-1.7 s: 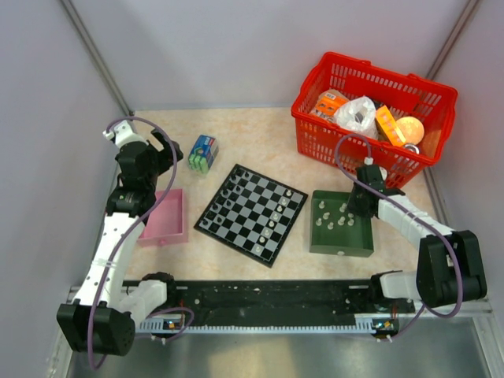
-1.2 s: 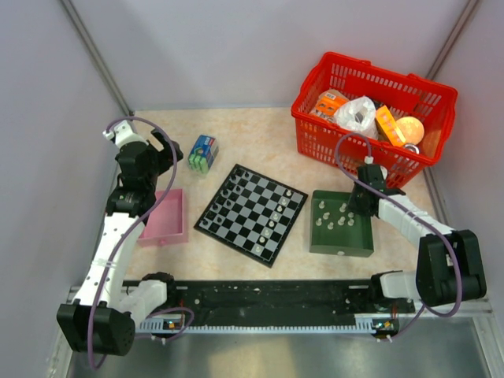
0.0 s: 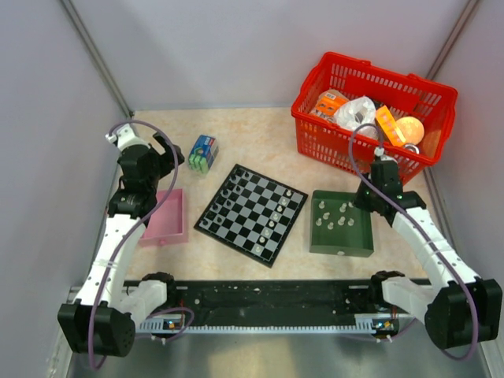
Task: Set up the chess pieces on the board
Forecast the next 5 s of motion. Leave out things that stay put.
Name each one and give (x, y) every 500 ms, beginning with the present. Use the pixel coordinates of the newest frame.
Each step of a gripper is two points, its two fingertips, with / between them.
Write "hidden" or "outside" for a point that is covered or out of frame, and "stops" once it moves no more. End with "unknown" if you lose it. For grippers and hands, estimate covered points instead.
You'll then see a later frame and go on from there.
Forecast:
white chess piece: (351, 205) (314, 196) (299, 198) stops
robot's right gripper: (354, 200)/(355, 201) (312, 188)/(313, 188) (300, 195)/(301, 195) (296, 190)/(297, 190) (296, 193)/(297, 192) (293, 194)/(298, 193) (312, 179)/(322, 179) (335, 206)/(343, 207) (325, 209)/(333, 210) stops

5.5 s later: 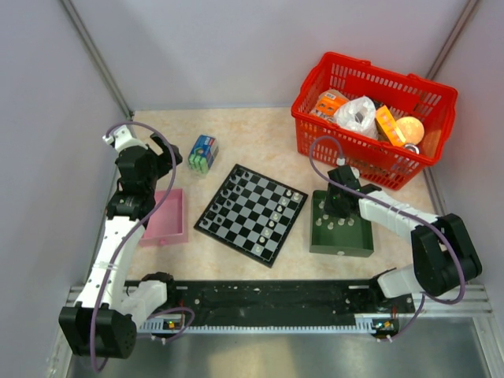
white chess piece: (326, 216) (326, 212) (326, 209) (326, 206) (307, 196) (296, 204) stops
robot's right gripper: (324, 212)/(329, 213) (325, 212)/(327, 213) (326, 207)/(328, 207) (326, 200)/(328, 201) (307, 192)/(309, 192) (296, 200)/(298, 200) (293, 198)/(294, 199) (292, 200)/(295, 200) (291, 196)/(297, 196) (311, 193)/(318, 193) (318, 206)/(324, 206)

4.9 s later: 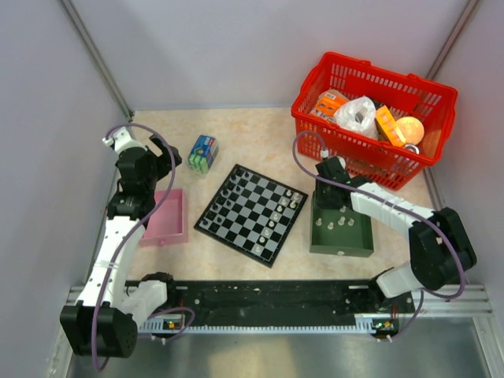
white chess piece: hidden hidden hidden hidden (321, 205) (308, 204) (296, 206) (290, 211) stops
robot's right gripper: (318, 205)/(324, 205) (319, 206)/(325, 206) (320, 204)/(325, 204) (321, 202)/(325, 202) (324, 202)/(324, 201) (317, 187)/(318, 187) (296, 206)/(297, 206) (291, 208)/(291, 208) stops

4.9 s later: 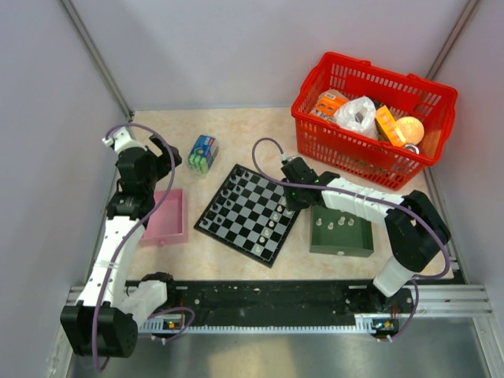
white chess piece: hidden (343, 208) (343, 208) hidden hidden hidden (343, 208) (343, 208) (343, 208) (342, 208) (325, 202)
robot's right gripper: (288, 207)/(291, 207) (288, 201)/(292, 200) (315, 189)/(327, 189) (336, 209)/(346, 211) (336, 212)/(346, 214) (336, 212)/(347, 213) (338, 207)/(348, 208) (339, 204)/(346, 205) (340, 205)/(345, 206) (342, 205)/(343, 205) (338, 196)/(339, 196)

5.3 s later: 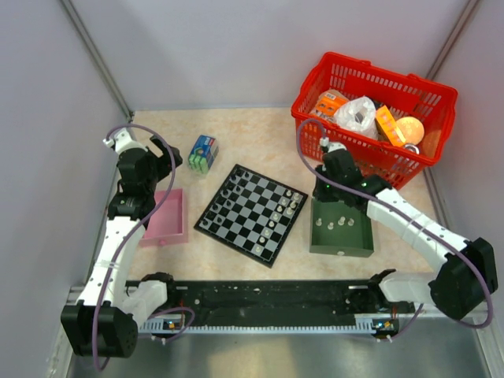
white chess piece: (315, 198) (287, 216) stops
robot's right gripper: (315, 193)/(317, 193) (288, 213)/(290, 213) (285, 218)/(287, 217) (285, 217)/(286, 217) (283, 218)/(288, 217) (286, 206)/(299, 203) (338, 217)/(351, 220) (336, 220)/(346, 222) (337, 220)/(345, 222) (340, 219)/(345, 220) (341, 218)/(343, 218)

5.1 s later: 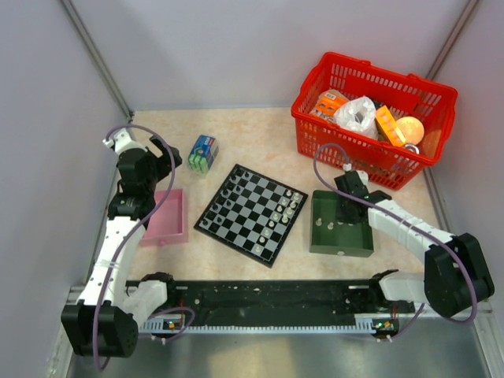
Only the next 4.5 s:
white chess piece: (341, 221) (329, 203) (292, 220) hidden hidden hidden hidden hidden hidden (281, 227)
robot's right gripper: (341, 218)/(343, 218) (332, 200)/(334, 200) (291, 219)/(293, 219) (280, 224)/(281, 223) (280, 225)/(281, 224) (279, 225)/(281, 224) (279, 224)/(281, 224) (279, 225)/(281, 224) (278, 225)/(282, 224) (274, 223)/(285, 219)

